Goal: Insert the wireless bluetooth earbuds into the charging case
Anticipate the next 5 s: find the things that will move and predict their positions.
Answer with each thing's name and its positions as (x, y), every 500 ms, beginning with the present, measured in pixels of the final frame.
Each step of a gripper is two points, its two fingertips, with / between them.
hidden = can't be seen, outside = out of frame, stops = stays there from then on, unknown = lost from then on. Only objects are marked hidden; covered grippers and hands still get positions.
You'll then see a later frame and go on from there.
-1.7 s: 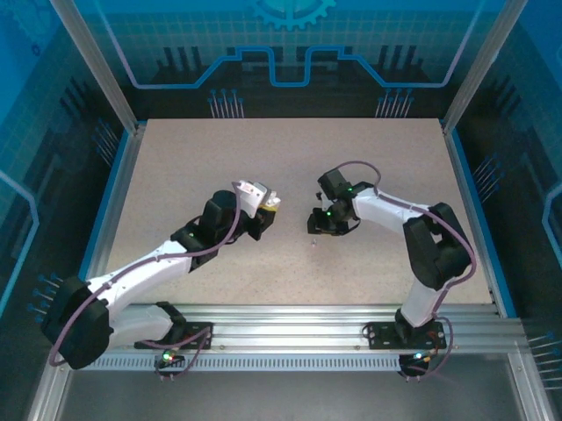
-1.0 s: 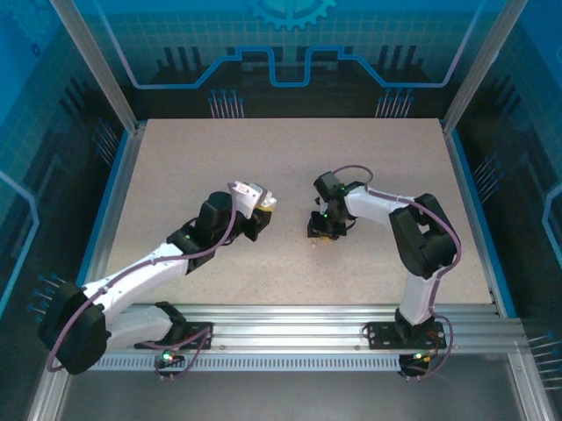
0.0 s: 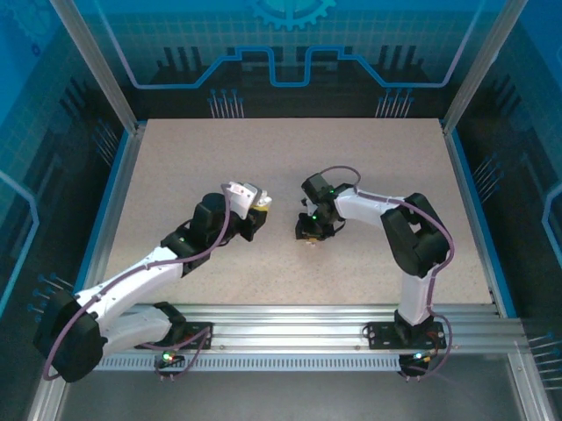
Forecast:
white earbud: (311, 244) (310, 247) (310, 250) (310, 250) (310, 254) (310, 258) (309, 259) hidden hidden hidden (318, 261)
robot's right gripper: (300, 239)/(307, 240) (298, 243)/(305, 243) (299, 247)/(307, 247) (295, 242)/(304, 242) (297, 246)/(305, 246) (299, 254)/(307, 253) (305, 253)/(314, 252) (296, 266)/(306, 266) (295, 263)/(305, 263) (299, 261)/(308, 261) (307, 258)/(316, 259)

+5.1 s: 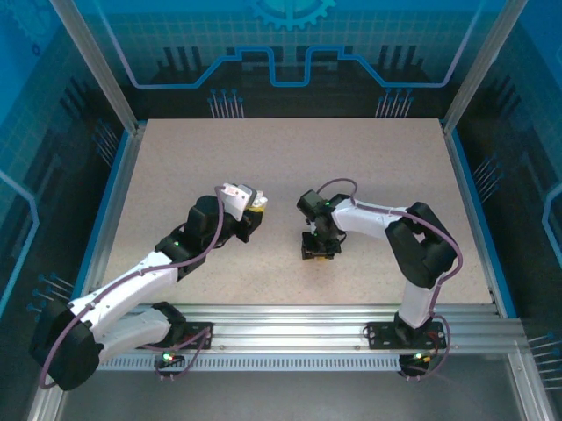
white charging case: (259, 200) (258, 200) (258, 200) (258, 200) (261, 201) (274, 205) (286, 209) (297, 212) (299, 209) (300, 207) (301, 205)
robot's left gripper: (256, 207)/(261, 210) (256, 206)/(261, 210) (256, 206)/(261, 210) (256, 206)/(261, 210) (256, 206)/(261, 210) (262, 214)/(266, 217) (282, 216)/(286, 219) (299, 216)/(303, 219) (304, 213)/(307, 216) stops
robot's right gripper: (309, 260)/(319, 260) (312, 256)/(321, 256) (313, 256)/(322, 255) (314, 255)/(320, 254) (312, 252)/(316, 251) (311, 238)/(315, 237) (312, 215)/(317, 215) (310, 200)/(315, 199) stops

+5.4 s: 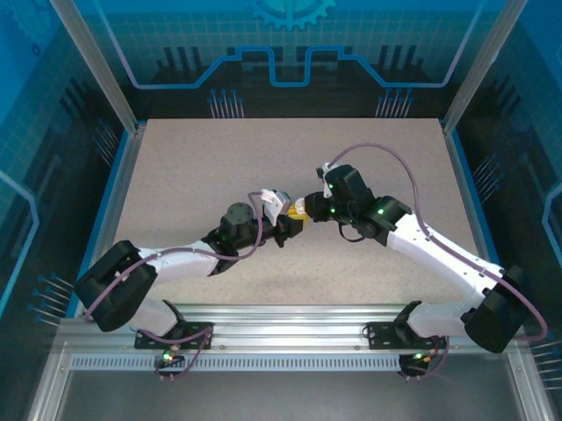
white charging case: (302, 206) (301, 208) (301, 209) (301, 208) (300, 207) (300, 206) (305, 210) (309, 215) (310, 217) (312, 219) (313, 221)
white earbud: hidden hidden hidden hidden hidden (301, 209) (306, 212) (311, 216) (313, 218) hidden hidden
robot's left gripper: (304, 212)/(307, 216) (303, 214)/(306, 218) (303, 214)/(306, 219) (303, 214)/(306, 218) (303, 213)/(306, 217) (303, 212)/(306, 216) (306, 215)/(308, 220) (311, 222)/(312, 227) stops
robot's right gripper: (308, 203)/(314, 202) (306, 206)/(311, 206) (305, 207)/(312, 206) (304, 207)/(312, 206) (302, 206)/(310, 205) (302, 205)/(312, 204) (313, 199)/(325, 196) (319, 222)/(324, 203) (319, 230)/(319, 208) (317, 231)/(317, 211) (319, 232)/(317, 216)

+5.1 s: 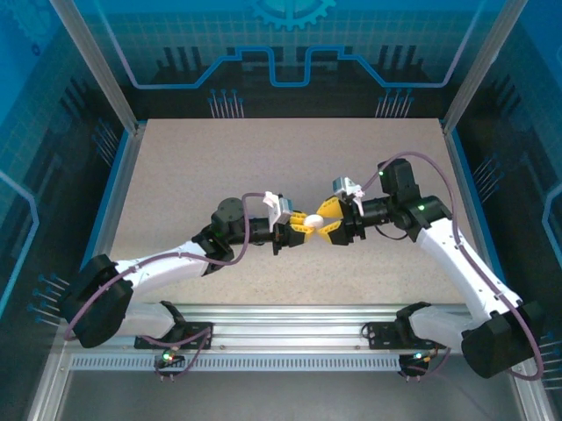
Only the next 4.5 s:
white charging case: (313, 222) (313, 222) (312, 225) (304, 220) (295, 218) (296, 224) (298, 225) stops
robot's left gripper: (313, 223)/(314, 229) (314, 224)/(315, 230) (313, 223)/(315, 234) (274, 197)/(292, 226) (210, 192)/(240, 197) (197, 199)/(227, 198) (188, 199)/(218, 196) (169, 203)/(199, 195) (179, 207)/(208, 204) (176, 199)/(205, 195)
robot's right gripper: (319, 233)/(318, 216) (319, 230)/(319, 219) (318, 228)/(318, 224) (309, 219)/(310, 217) (296, 216)/(298, 216) (298, 224)/(302, 225) (302, 223)/(313, 226) (341, 197)/(367, 198) (367, 204)/(396, 203) (361, 204)/(389, 200)

